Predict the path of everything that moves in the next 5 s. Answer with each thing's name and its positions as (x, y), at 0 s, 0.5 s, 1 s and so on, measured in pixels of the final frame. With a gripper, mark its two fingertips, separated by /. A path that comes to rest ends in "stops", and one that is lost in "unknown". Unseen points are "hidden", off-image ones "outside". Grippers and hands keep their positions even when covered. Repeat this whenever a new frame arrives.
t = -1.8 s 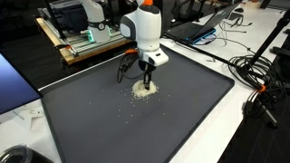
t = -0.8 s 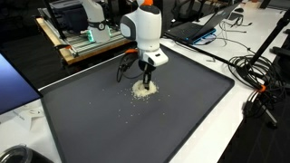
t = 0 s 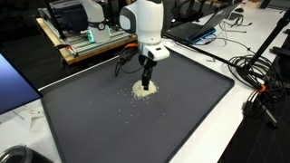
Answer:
gripper: (146, 89)/(149, 80) (141, 82)/(151, 74) (145, 72)/(155, 69) (147, 68)/(155, 66) (148, 73)/(152, 71) (149, 73)/(154, 69) (143, 63)/(151, 58) (132, 61)/(144, 55) (129, 63)/(142, 54) (126, 69)/(140, 60) (124, 69)/(141, 61)

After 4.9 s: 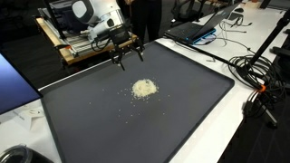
gripper: (125, 70)/(142, 62) (113, 66)/(133, 57) (115, 70)/(134, 57) (118, 77)/(136, 65) (126, 77)/(143, 67) (142, 79)/(155, 70) (150, 77)/(160, 69) (157, 80)/(163, 74) (164, 76)/(169, 75) (169, 69)/(176, 75) (164, 62)/(172, 70)

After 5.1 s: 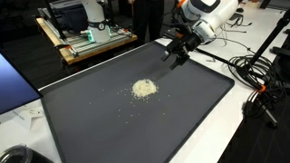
gripper: (163, 60)/(171, 69) (158, 51)/(167, 59) (145, 51)/(158, 55) (132, 58)/(147, 55) (128, 70)/(140, 63) (128, 79)/(138, 71) (134, 84)/(140, 75) (136, 89)/(140, 79) (137, 92)/(139, 82) (137, 91)/(138, 86) (139, 89)/(139, 88)

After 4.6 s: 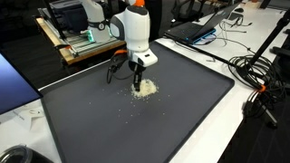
gripper: (138, 91)/(139, 87) (139, 89)/(139, 88) (139, 89)/(139, 88) (139, 89)/(139, 88) (139, 90)/(141, 83) (137, 85)/(142, 75) (138, 79)/(148, 73) (141, 70)/(152, 67) (148, 65)/(158, 66) (155, 67)/(164, 67) (155, 77)/(167, 73)

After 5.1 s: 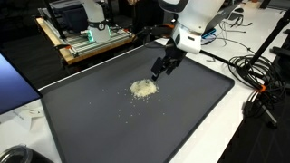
gripper: (154, 79)/(166, 75) (146, 82)/(161, 74) (144, 85)/(160, 75) (141, 91)/(157, 78) (135, 95)/(148, 79) (126, 95)/(138, 79) (123, 92)/(134, 76) (119, 81)/(131, 68) (120, 70)/(133, 61) (126, 64)/(139, 57) (131, 63)/(142, 57)

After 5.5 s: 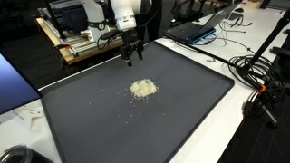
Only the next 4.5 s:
gripper: (131, 66)/(141, 60) (134, 67)/(143, 60) (144, 64)/(152, 56) (149, 72)/(155, 63) (148, 84)/(154, 75) (150, 91)/(155, 81) (151, 94)/(156, 83) (152, 93)/(155, 87) (152, 92)/(153, 91) (152, 91)/(152, 91)

